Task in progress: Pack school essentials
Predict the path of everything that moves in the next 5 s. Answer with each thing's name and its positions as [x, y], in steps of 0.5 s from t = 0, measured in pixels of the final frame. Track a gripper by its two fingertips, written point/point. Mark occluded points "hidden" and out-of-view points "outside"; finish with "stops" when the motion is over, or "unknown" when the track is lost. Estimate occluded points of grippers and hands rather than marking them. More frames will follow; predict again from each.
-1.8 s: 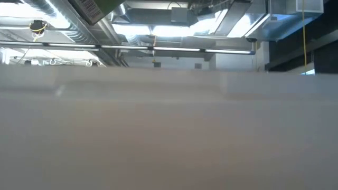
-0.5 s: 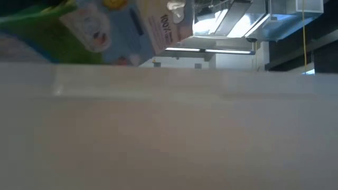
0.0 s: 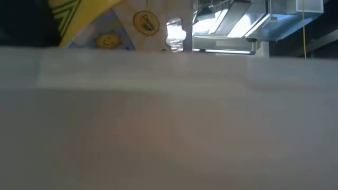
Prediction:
yellow and green Crayola box: [120, 42] [143, 148] stops
robot's left gripper: [111, 85]/[58, 52] [114, 88]/[46, 48] [116, 74]/[55, 21] [78, 35]/outside outside outside outside outside outside outside outside

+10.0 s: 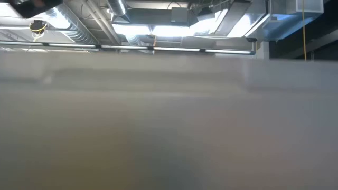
yellow and green Crayola box: [143, 150] [143, 150] [143, 150] [143, 150] [143, 150] [143, 150] [143, 150] [143, 150] [143, 150] [143, 150] [134, 150]
pink highlighter: hidden hidden [17, 9] [63, 21] [63, 23] [48, 29] [33, 34] [41, 49] [45, 56] [45, 57] [47, 63]
robot's left gripper: outside outside outside [37, 44]/[33, 41] [23, 58]/[18, 55] [23, 69]/[12, 63] [43, 76]/[11, 56] [61, 85]/[19, 58] [87, 48]/[73, 35] [123, 91]/[118, 90] [122, 106]/[119, 107]

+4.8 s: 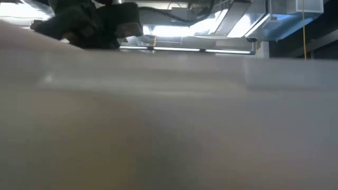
translucent white plastic bin: [169, 122] [169, 132] [169, 139] [169, 140] [169, 140] [168, 140] [163, 137] [164, 131] [173, 128] stops
yellow and green Crayola box: [143, 150] [122, 150] [106, 149] [106, 149] [106, 149] [109, 147] [121, 142] [136, 138] [143, 135] stops
pink highlighter: [45, 57] [51, 72] [58, 84] [66, 87] [66, 87] [77, 88] [111, 94] [148, 99] [163, 102] stops
robot's left gripper: [125, 101]/[121, 102] [130, 105]/[128, 106] [136, 105]/[135, 106] [127, 73]/[124, 71] [108, 42]/[103, 38] [106, 40]/[100, 36] [106, 40]/[100, 36] [106, 40]/[100, 36] [102, 39]/[96, 34] [99, 37]/[92, 32] [99, 37]/[92, 32]
robot's right gripper: outside outside outside outside/[212, 9] [218, 64]/[191, 82] [210, 104]/[193, 113] [196, 108]/[188, 112] [189, 111]/[185, 109] [192, 65]/[188, 74] [241, 48]/[253, 57] [251, 51]/[271, 60]

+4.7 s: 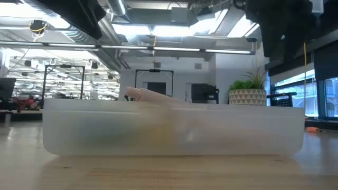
robot's left gripper: [99, 37]/[92, 31] [99, 37]/[92, 32] [99, 37]/[92, 32] [100, 37]/[93, 32] [100, 37]/[93, 32] [100, 37]/[93, 31] [101, 36]/[94, 31] [101, 36]/[94, 31] [101, 36]/[94, 31] [111, 39]/[107, 35] [117, 43]/[114, 40]
robot's right gripper: [264, 57]/[284, 61] [245, 48]/[267, 60] [232, 49]/[254, 62] [266, 77]/[288, 75] [299, 116]/[320, 107] [310, 127]/[325, 119] [307, 134]/[316, 130] [307, 134]/[314, 132] [294, 125]/[307, 124] [257, 91]/[281, 95] [274, 101]/[317, 104]

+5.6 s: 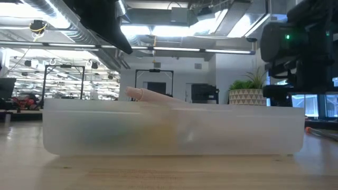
robot's right gripper: [286, 127]/[335, 131] [287, 130]/[336, 134] [288, 130]/[337, 133] [287, 130]/[335, 133] [289, 130]/[331, 133] [288, 130]/[329, 133] [285, 127]/[327, 129] [289, 126]/[321, 128] [293, 129]/[321, 130] [296, 132]/[321, 134] [301, 132]/[311, 133]

